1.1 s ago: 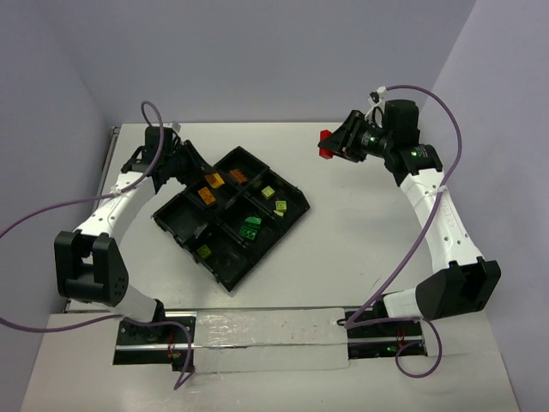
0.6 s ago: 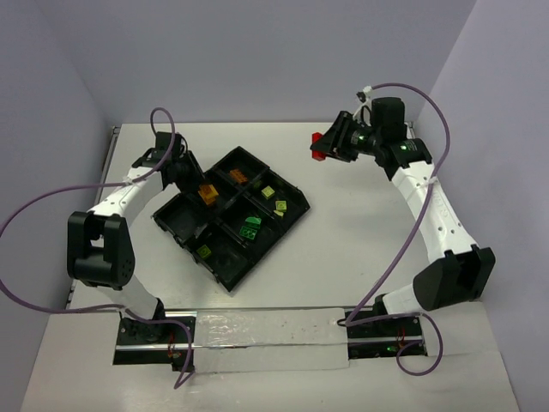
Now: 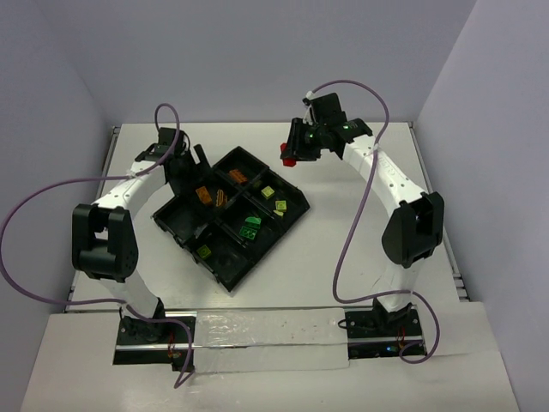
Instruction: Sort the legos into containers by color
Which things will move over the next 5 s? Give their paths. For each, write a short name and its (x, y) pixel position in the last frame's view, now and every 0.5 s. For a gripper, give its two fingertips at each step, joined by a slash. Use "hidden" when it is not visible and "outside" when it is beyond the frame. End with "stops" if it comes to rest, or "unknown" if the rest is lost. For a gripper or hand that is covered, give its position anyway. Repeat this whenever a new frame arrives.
red lego brick: (288, 154) (276, 160) (272, 169) (278, 175) (272, 160) (262, 160) (237, 174) (209, 190) (198, 198) (188, 205) (180, 211)
robot's left gripper: (192, 190)/(214, 178) (211, 153)/(229, 143) (237, 151)/(249, 141) (231, 159)/(246, 149) (217, 149)/(236, 138) (204, 133)/(222, 118) (187, 141)/(203, 124) (171, 145)/(185, 125) (167, 145)/(179, 125) stops
robot's right gripper: (283, 157)/(291, 159) (266, 164)/(275, 164) (267, 174)/(276, 173) (273, 179)/(282, 177) (267, 162)/(276, 160) (261, 163)/(270, 162) (230, 186)/(236, 182) (209, 196)/(215, 192) (189, 204)/(195, 200) (184, 212)/(189, 208) (173, 217)/(186, 208)

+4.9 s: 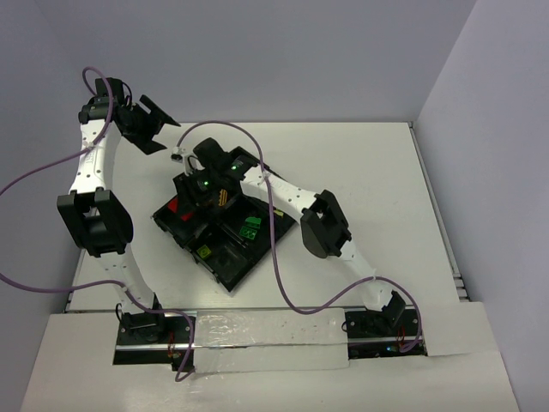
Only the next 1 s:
robot's right gripper: (177, 215)/(184, 210) (177, 214)/(192, 203) (284, 129)/(311, 130)

